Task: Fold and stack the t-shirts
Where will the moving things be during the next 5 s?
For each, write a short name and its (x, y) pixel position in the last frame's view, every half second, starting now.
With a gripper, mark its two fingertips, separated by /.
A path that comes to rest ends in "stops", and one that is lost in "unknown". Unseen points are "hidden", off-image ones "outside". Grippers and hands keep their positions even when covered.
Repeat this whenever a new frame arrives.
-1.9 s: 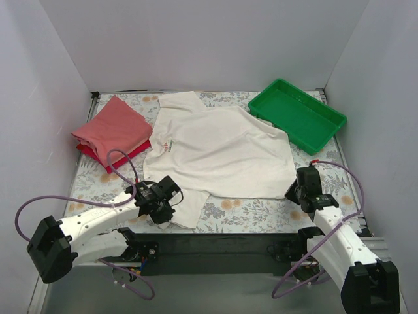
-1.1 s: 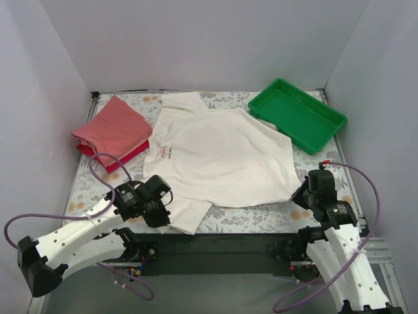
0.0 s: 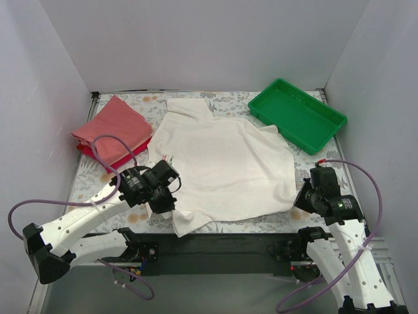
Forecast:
white t-shirt: (216, 168) (215, 164) (214, 158) (214, 154) (214, 153) (214, 152) (214, 152) (214, 152) (214, 158) (212, 169) (212, 173)
robot's left gripper: (172, 208)/(174, 208) (174, 178)/(175, 178) (174, 158)/(175, 157) (175, 145)/(176, 145) (174, 139)/(175, 138) (162, 148)/(181, 136) (163, 176)/(181, 162) (163, 178)/(180, 164) (160, 185)/(176, 169) (154, 200)/(170, 183) (151, 210)/(166, 191)
robot's right gripper: (295, 202)/(295, 202) (294, 191)/(294, 191) (294, 178)/(294, 178) (294, 174)/(294, 174) (293, 168)/(294, 168) (287, 163)/(302, 168) (293, 187)/(301, 190) (293, 190)/(293, 190) (308, 188)/(308, 188) (303, 185)/(322, 197) (271, 175)/(287, 180)

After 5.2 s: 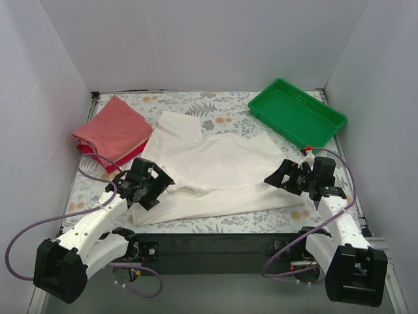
robot's left gripper: (158, 201)/(174, 183) (167, 194)/(183, 179) (172, 187)/(177, 182) (179, 167)/(183, 164) (180, 166)/(190, 160) (188, 163)/(189, 162) (189, 160)/(190, 159) (185, 167)/(189, 165) (186, 170)/(187, 169) (192, 163)/(193, 163) (191, 162)/(199, 160)

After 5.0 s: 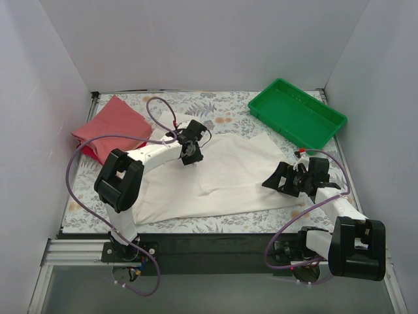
white t-shirt: (212, 173) (212, 173) (212, 173) (212, 173) (212, 172) (212, 172) (211, 180) (211, 188) stops
robot's left gripper: (192, 162)/(197, 161) (167, 165)/(187, 153) (151, 194)/(166, 178) (151, 199)/(165, 182) (151, 196)/(166, 179) (162, 189)/(177, 174) (162, 195)/(175, 179) (159, 213)/(172, 195) (162, 149)/(180, 134) (158, 127)/(172, 118) (159, 131)/(169, 125)
robot's right gripper: (263, 183)/(277, 188) (250, 188)/(266, 186) (195, 207)/(209, 197) (190, 194)/(206, 186) (223, 172)/(242, 169) (267, 174)/(287, 179) (273, 176)/(292, 184) (279, 182)/(298, 192) (270, 173)/(291, 177) stops

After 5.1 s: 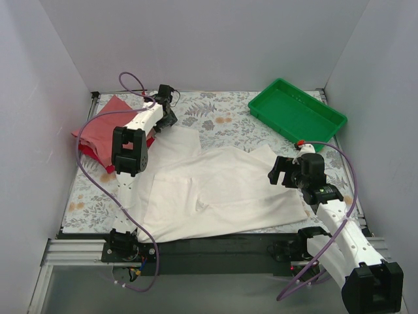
robot's right gripper: (269, 174)/(289, 176) (269, 174)/(289, 176) (268, 174)/(288, 176) (263, 151)/(280, 153) (261, 146)/(270, 146) (266, 146)/(266, 146) (263, 140)/(269, 140) (266, 143)/(266, 143) (273, 141)/(273, 141) (282, 137)/(282, 137) (277, 138)/(277, 138)

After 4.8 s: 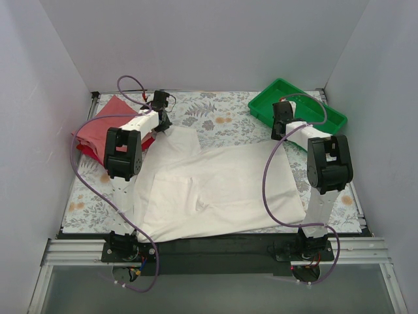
white t-shirt: (212, 188) (212, 189) (212, 192) (213, 195) (214, 198) (215, 202) stops
robot's left gripper: (162, 130)/(163, 129) (161, 132)/(162, 132) (161, 152)/(162, 152) (157, 165)/(157, 164) (148, 176)/(148, 176) (137, 189)/(138, 187) (138, 194)/(139, 193) (134, 209)/(146, 189) (147, 192)/(160, 175) (143, 187)/(151, 177) (148, 185)/(149, 184)
robot's right gripper: (280, 138)/(280, 138) (277, 136)/(277, 136) (280, 153)/(280, 153) (286, 159)/(286, 159) (292, 161)/(292, 161) (298, 165)/(298, 165) (296, 175)/(296, 175) (283, 179)/(305, 185) (260, 174)/(278, 175) (260, 177)/(278, 178) (261, 178)/(280, 178)

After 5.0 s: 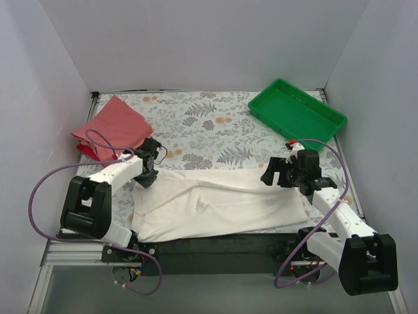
white t-shirt: (215, 203) (215, 203) (219, 189) (221, 175) (216, 177) (217, 178) (217, 178) (216, 176) stops
robot's left gripper: (148, 185)/(149, 184) (157, 183)/(158, 182) (173, 169)/(174, 169) (221, 120)/(221, 120) (234, 120)/(236, 119) (234, 118)/(247, 110) (201, 131)/(219, 123) (199, 138)/(215, 129) (202, 128)/(218, 119) (191, 128)/(209, 119) (171, 167)/(188, 154)
robot's right gripper: (261, 178)/(280, 178) (259, 179)/(277, 180) (240, 180)/(257, 178) (222, 216)/(236, 207) (223, 212)/(238, 203) (234, 192)/(253, 185) (234, 167)/(254, 164) (224, 177)/(241, 173) (221, 174)/(238, 171) (226, 133)/(243, 134) (219, 138)/(235, 140)

